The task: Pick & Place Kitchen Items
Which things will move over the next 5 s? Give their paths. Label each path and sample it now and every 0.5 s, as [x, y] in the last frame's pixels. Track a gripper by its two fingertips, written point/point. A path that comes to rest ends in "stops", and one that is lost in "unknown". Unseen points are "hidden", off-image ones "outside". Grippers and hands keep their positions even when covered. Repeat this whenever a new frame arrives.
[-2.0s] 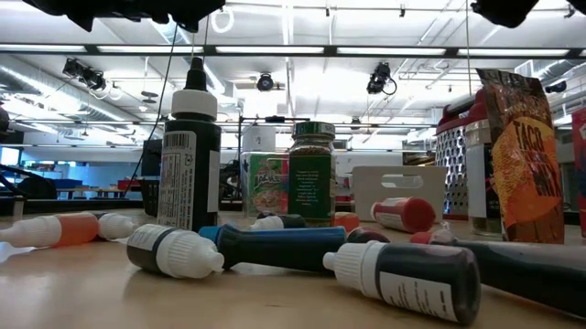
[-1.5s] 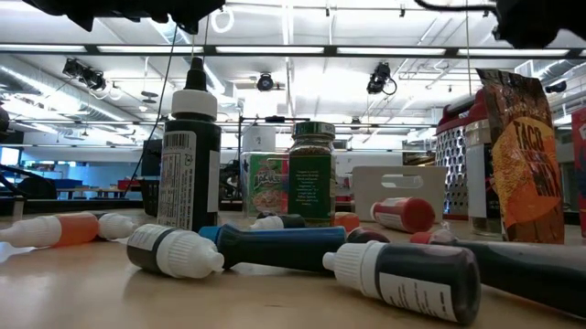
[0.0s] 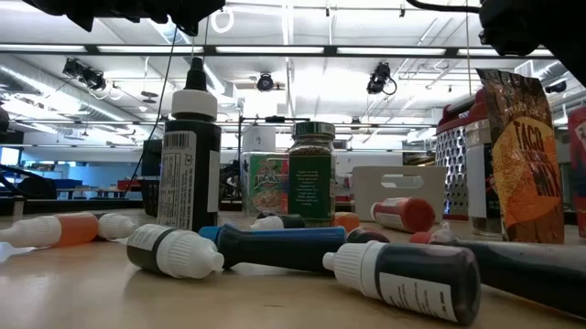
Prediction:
red snack packet: [580, 171] [584, 172] [580, 171] [579, 171] [584, 178] [584, 175] [512, 86] [429, 27] [347, 16] [305, 53] [285, 119]
seasoning jar with black label: [500, 178] [500, 178] [500, 178] [500, 178] [500, 178] [500, 178] [478, 178] [464, 177] stops
robot's right gripper: outside outside outside outside outside outside [537, 38]/[557, 43] [428, 18]/[436, 26] outside [298, 31]/[301, 35] [289, 109]/[290, 111]

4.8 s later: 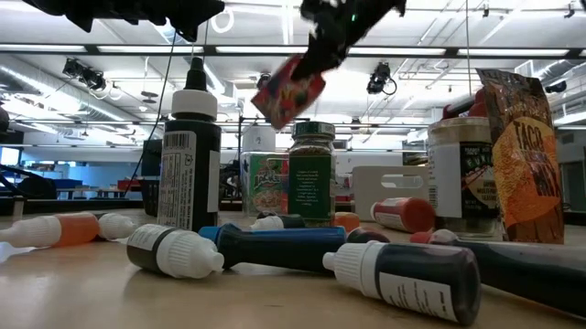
red snack packet: [287, 91] [281, 160] [287, 171] [293, 183] stops
robot's left gripper: [224, 7]/outside [223, 7]/outside [223, 7]/outside [223, 7]/outside [223, 8]/outside [223, 9]/outside [204, 13]/outside [219, 79]/[203, 62] [227, 108]/[212, 96] [215, 101]/[194, 87] [217, 135]/[201, 126]
robot's right gripper: [292, 83]/[294, 85] [287, 138]/[287, 138] [280, 143]/[281, 143] [274, 137]/[276, 137] [272, 58]/[273, 64] outside outside/[319, 16] [335, 4]/[327, 20] stops

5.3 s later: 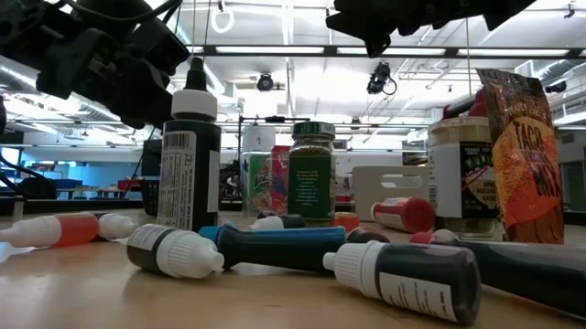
robot's left gripper: [217, 135]/[202, 125] [220, 139]/[209, 130] [221, 136]/[219, 135] [219, 95]/[219, 93] [204, 105]/[206, 104] [214, 151]/[217, 150] [222, 162]/[225, 161] [220, 161]/[227, 159] [231, 89]/[229, 77] [215, 36]/[189, 13] [207, 46]/[174, 15]
robot's right gripper: [335, 6]/[327, 23] [335, 6]/[327, 23] [335, 7]/[327, 23] [335, 7]/[327, 23] [335, 8]/[327, 23] [332, 16]/[324, 28] [331, 18]/[324, 31] [331, 19]/[324, 32] [331, 19]/[324, 32] [331, 19]/[325, 32] [332, 19]/[327, 37]

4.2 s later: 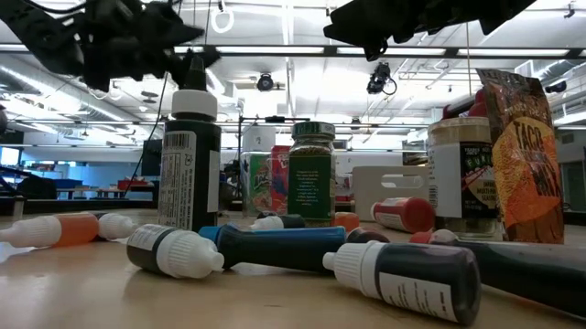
large black squeeze bottle: [190, 155] [190, 155] [190, 155] [190, 155] [188, 155] [210, 107] [183, 129] [133, 182] [97, 204] [96, 204] [89, 205]
robot's left gripper: [219, 51]/[201, 30] [211, 39]/[182, 14] [205, 34]/outside [239, 85]/[194, 51] [234, 104]/[211, 88] [256, 57]/[247, 41] [202, 38]/[206, 32] [204, 82]/[205, 82] [174, 123]/[177, 122] [139, 156]/[134, 155] [121, 199]/[115, 209]
robot's right gripper: [331, 19]/[324, 32] [332, 18]/[326, 35] [332, 19]/[327, 37] [336, 30]/[330, 47] stops

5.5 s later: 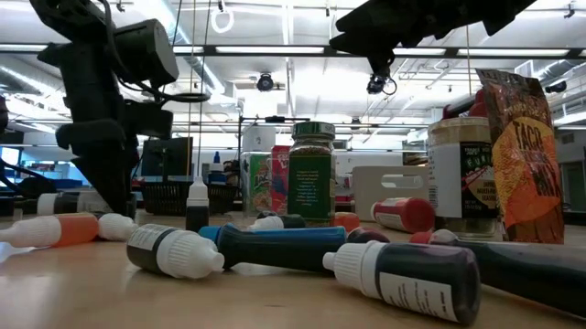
large black squeeze bottle: [82, 206] [112, 198] [176, 110] [234, 5] hidden hidden hidden hidden hidden hidden [242, 42]
robot's left gripper: [125, 211]/[121, 212] [162, 200]/[162, 195] [244, 112]/[242, 97] outside outside outside outside outside outside [240, 15]/outside [247, 58]/[243, 16]
robot's right gripper: [337, 27]/[331, 44] [334, 18]/[328, 36] [315, 6]/[313, 22] [283, 20]/[286, 40] outside/[224, 3] outside outside outside [324, 0]/[324, 1] [314, 1]/outside [267, 22]/[265, 16]

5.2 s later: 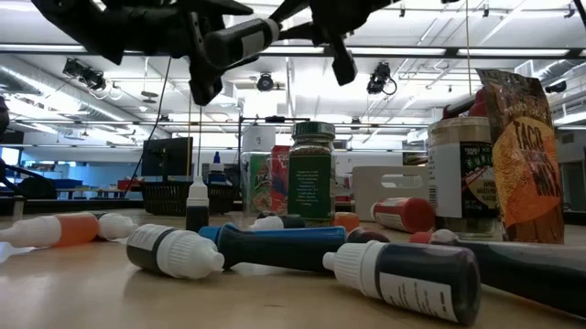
large black squeeze bottle: [242, 42] [236, 50] [235, 49] [235, 49] [235, 49] [226, 32] [219, 23] [203, 93] [189, 164] [189, 179] [189, 181]
robot's left gripper: [257, 57]/[252, 14] [260, 58]/[253, 15] [259, 52]/[254, 24] [260, 51]/[254, 24] [260, 51]/[254, 24] [260, 46]/[252, 20] outside [194, 112]/[206, 111] [189, 158]/[202, 159] [186, 179]/[201, 179] [187, 182]/[204, 182]
robot's right gripper: [261, 39]/[259, 33] [256, 44]/[254, 38] [254, 46]/[252, 39] [256, 48]/[253, 39] [266, 56]/[265, 36] [257, 45]/[266, 45] [315, 1]/[311, 19] outside/[320, 11] stops

